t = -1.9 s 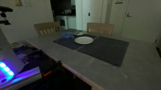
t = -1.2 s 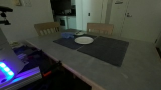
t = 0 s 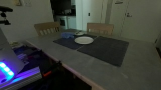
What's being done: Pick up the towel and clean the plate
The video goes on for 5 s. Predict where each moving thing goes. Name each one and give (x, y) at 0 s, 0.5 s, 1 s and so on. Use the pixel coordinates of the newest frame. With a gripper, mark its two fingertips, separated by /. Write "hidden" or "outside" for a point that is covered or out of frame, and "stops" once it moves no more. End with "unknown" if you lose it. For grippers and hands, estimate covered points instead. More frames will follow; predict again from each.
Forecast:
gripper: (62, 0)/(55, 2) (66, 6)/(59, 7) (71, 14)/(64, 14) (73, 20)/(66, 20) (71, 25)/(64, 24) (71, 26)/(64, 25) (71, 27)/(65, 26) (72, 30)/(66, 29) (70, 32)/(64, 31) (68, 35)/(63, 33) (69, 36)/(64, 35)

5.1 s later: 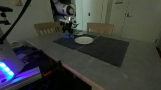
blue towel: (68, 35) (68, 35) (67, 35) (68, 35) (70, 32) (73, 29) (77, 28) (80, 30) (85, 32) (88, 35) (87, 36)
gripper: (69, 36)/(64, 35) (69, 37)/(65, 35) (68, 37)/(66, 36) (67, 36)/(67, 36) (69, 34)/(69, 33) (73, 30)/(72, 30) (77, 28)/(77, 28) (80, 31)/(80, 31) (85, 34)/(85, 33) (88, 36)/(88, 36) (88, 37)/(88, 38)

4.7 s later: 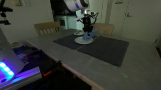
blue towel: (89, 35) (86, 37) (83, 38) (83, 37) (84, 37) (86, 39) (89, 39) (85, 39) (82, 38) (82, 38) (85, 39)
gripper: (89, 37)/(88, 37) (87, 38)/(86, 38) (82, 39)/(82, 39) (82, 38)/(82, 38) (83, 39)/(83, 38) (85, 41)/(84, 41) (88, 42)/(87, 41) (84, 41)/(84, 41) (80, 39)/(80, 39) (81, 40)/(80, 40) (85, 42)/(85, 41)

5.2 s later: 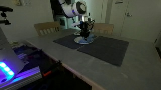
blue towel: (87, 39) (83, 38) (82, 38) (87, 37) (85, 36) (81, 30) (73, 26) (71, 31) (71, 33) (71, 34) (71, 35)
gripper: (86, 42)/(85, 42) (82, 40)/(82, 40) (81, 39)/(80, 39) (87, 39)/(86, 39) (83, 38)/(83, 38) (81, 32)/(81, 32) (71, 27)/(71, 27) (69, 32)/(69, 32) (70, 34)/(70, 34) (72, 35)/(70, 34) (73, 32)/(69, 30)

